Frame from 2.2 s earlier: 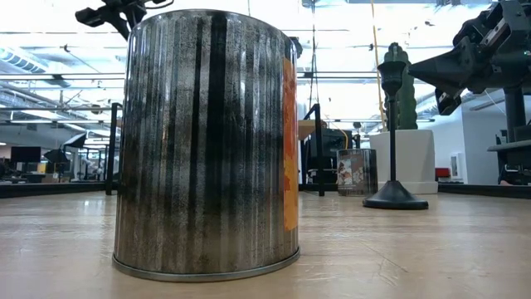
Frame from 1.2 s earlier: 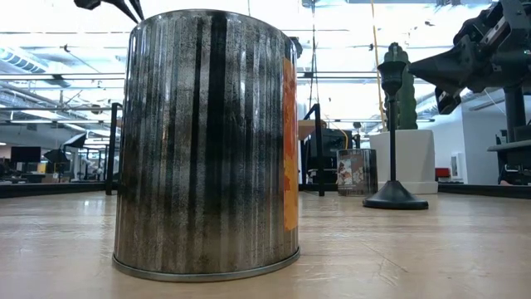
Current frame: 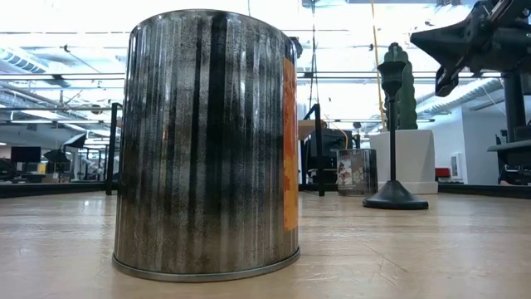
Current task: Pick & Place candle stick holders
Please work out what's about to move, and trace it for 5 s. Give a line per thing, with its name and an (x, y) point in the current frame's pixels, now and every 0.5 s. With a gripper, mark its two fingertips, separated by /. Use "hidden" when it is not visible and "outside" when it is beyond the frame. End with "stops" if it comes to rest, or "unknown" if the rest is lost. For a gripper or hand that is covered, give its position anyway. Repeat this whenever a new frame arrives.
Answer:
robot's left gripper: outside (160, 8)/(162, 1) (139, 36)/(140, 29) (116, 49)/(115, 42) (99, 58)/(98, 52) (93, 67)/(91, 62) stops
robot's right gripper: (413, 49)/(413, 49) (414, 45)/(413, 47) (408, 36)/(406, 40) (384, 24)/(383, 28) (373, 20)/(372, 24) (382, 20)/(384, 27) (384, 19)/(390, 37) (391, 50)/(398, 64) (389, 66)/(399, 78) (391, 87)/(401, 97) (389, 93)/(394, 98)

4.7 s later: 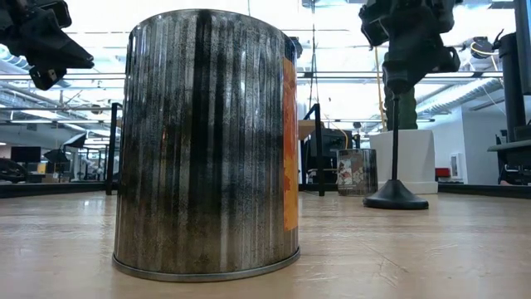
black candlestick holder: (396, 135) (386, 135) (355, 113) (323, 85) (296, 62) (291, 56) (285, 43) (285, 34) (284, 24) stops
robot's left gripper: (94, 67)/(92, 61) (94, 67)/(92, 61) (94, 67)/(93, 61) (112, 42)/(110, 35) (172, 15)/outside (229, 16)/outside (285, 17)/outside (321, 34)/(329, 5) (323, 38)/(331, 9) (331, 16)/(332, 12) (329, 22)/(330, 18)
robot's right gripper: (387, 90)/(397, 101) (392, 93)/(392, 94) (375, 72)/(375, 73) (330, 42)/(330, 43) (326, 40)/(326, 41) (318, 27)/(318, 28) (319, 22)/(319, 22) (322, 15)/(322, 16) (317, 3)/(317, 4) (317, 1)/(316, 4) outside/(316, 11)

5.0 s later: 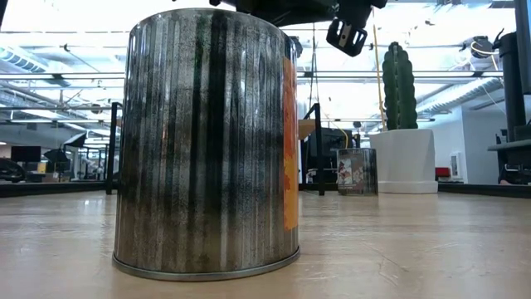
black candlestick holder: (285, 21) (277, 32) (269, 43) (251, 34) hidden hidden hidden hidden hidden hidden hidden
robot's left gripper: (329, 22)/(330, 18) (321, 37)/(322, 33) (294, 77)/(295, 74) (274, 64)/(275, 61) outside outside (253, 15)/(255, 14) (234, 52)/(236, 52) (215, 60)/(217, 61) (209, 69)/(211, 69) (207, 73)/(209, 74)
robot's right gripper: outside/(316, 11) outside/(314, 26) outside/(316, 17) (367, 20)/(364, 51) (388, 26)/(387, 28) (397, 3)/(397, 3) (412, 15)/(412, 16) (416, 24)/(416, 24) (422, 31)/(422, 31) (426, 40)/(426, 40) (426, 42)/(426, 42)

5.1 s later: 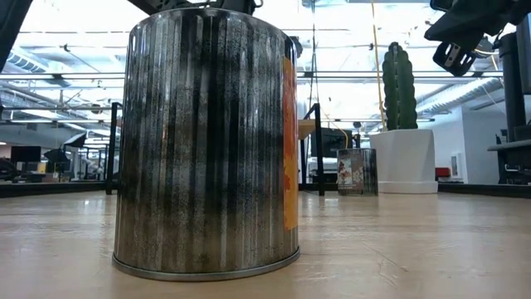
robot's left gripper: (207, 75)/(208, 75) (204, 79)/(206, 79) (202, 79)/(208, 80) (204, 74)/(210, 75) (206, 72)/(213, 74) (207, 71)/(214, 73) (208, 72)/(214, 74) (208, 72)/(215, 74) (206, 72)/(216, 75) (205, 70)/(219, 76) (205, 69)/(221, 76)

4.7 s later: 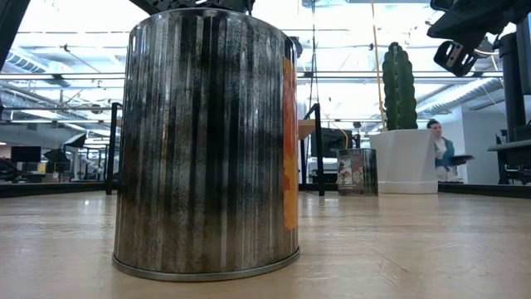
robot's left gripper: (204, 70)/(220, 76) (207, 67)/(222, 76) (207, 67)/(221, 77) (206, 61)/(218, 74) (202, 55)/(214, 68) (196, 45)/(210, 56) (190, 11)/(207, 17) outside outside outside outside
robot's right gripper: (429, 39)/(429, 39) (428, 36)/(428, 36) (430, 33)/(430, 33) (430, 33)/(430, 33) (430, 33)/(430, 33) (430, 33)/(430, 33) (429, 31)/(429, 31) (429, 31)/(429, 31) (426, 33)/(426, 33) (426, 33)/(426, 33) (413, 22)/(413, 22)

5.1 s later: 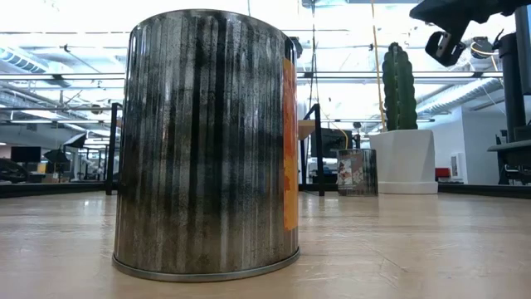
robot's left gripper: outside outside outside outside (167, 21)/(176, 1) (158, 29)/(163, 9) (133, 47)/(134, 28) (122, 73)/(127, 58) (115, 75)/(118, 58) (109, 76)/(111, 60) (113, 56)/(112, 38)
robot's right gripper: (412, 19)/(412, 19) (412, 19)/(412, 19) (400, 34)/(400, 34) (404, 48)/(404, 48) (406, 51)/(406, 51) (408, 56)/(408, 56) (408, 61)/(408, 62) (409, 65)/(409, 65) (410, 65)/(410, 65) (414, 72)/(414, 73) (411, 76)/(411, 76)

